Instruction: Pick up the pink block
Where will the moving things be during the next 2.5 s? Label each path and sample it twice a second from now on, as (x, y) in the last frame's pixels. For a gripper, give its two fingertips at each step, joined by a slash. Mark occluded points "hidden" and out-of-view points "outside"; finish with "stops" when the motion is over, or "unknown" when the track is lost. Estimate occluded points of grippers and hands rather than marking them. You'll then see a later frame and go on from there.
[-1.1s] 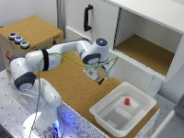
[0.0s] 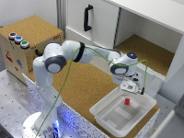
gripper: (132, 91)/(121, 88) (136, 96)/(124, 93) (135, 96)/(124, 94) (136, 98)/(124, 97) (135, 100)/(124, 98) (132, 100)/(127, 99)

